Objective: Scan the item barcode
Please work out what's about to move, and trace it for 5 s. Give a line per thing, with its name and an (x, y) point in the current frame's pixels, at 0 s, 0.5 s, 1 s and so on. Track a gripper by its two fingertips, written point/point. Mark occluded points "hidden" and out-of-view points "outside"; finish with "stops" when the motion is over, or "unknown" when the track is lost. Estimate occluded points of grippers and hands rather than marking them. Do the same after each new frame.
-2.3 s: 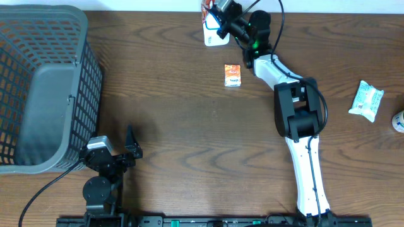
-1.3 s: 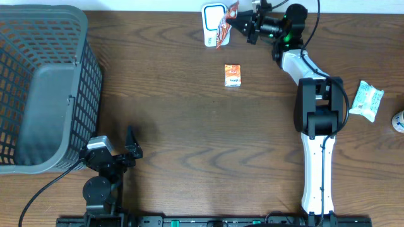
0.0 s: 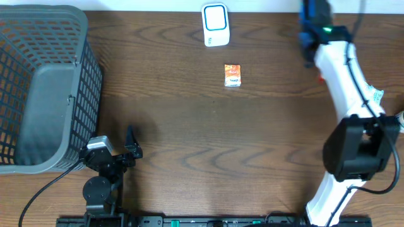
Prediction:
red snack wrapper: (323, 68) (366, 96) (390, 106) stops
small orange tissue pack: (233, 76) (233, 76) (233, 76) hidden hidden hidden (234, 74) (236, 73) (237, 74) (236, 73) (239, 86)
robot's right gripper: (334, 47)/(334, 47) (379, 77)/(379, 77) (369, 82)/(403, 82) (254, 55)/(279, 45) (210, 71)/(210, 71) (229, 82)/(229, 82) (238, 64)/(251, 65) (230, 65)/(256, 73) (229, 60)/(254, 69) (229, 66)/(251, 72) (234, 76)/(249, 78)

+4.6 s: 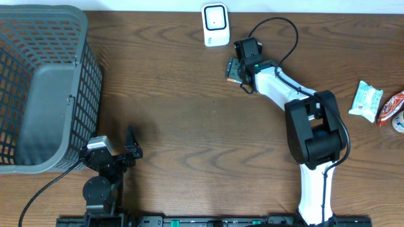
small orange tissue pack: (236, 73) (239, 90) (240, 108) hidden hidden hidden hidden hidden hidden (341, 58) (375, 73)
robot's right gripper: (231, 67)/(249, 72) (234, 80)/(250, 82) (230, 107)/(243, 109) (230, 112)/(242, 114) (225, 31)/(233, 31) outside outside (209, 11)/(215, 9) (249, 8)/(257, 5) (351, 47)/(359, 46) (373, 61)/(400, 65)

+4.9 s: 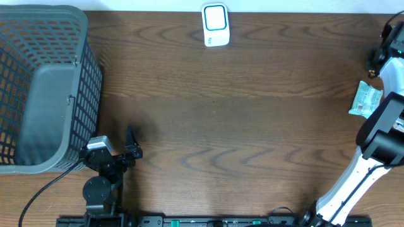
robot's right gripper: (380, 60)/(394, 61) (363, 40)/(396, 45) (321, 5)/outside (318, 76)/(371, 61) (330, 149)/(382, 135) (337, 164)/(393, 158) (308, 122)/(353, 117) (294, 126)/(333, 120) (294, 129)/(330, 127) stops

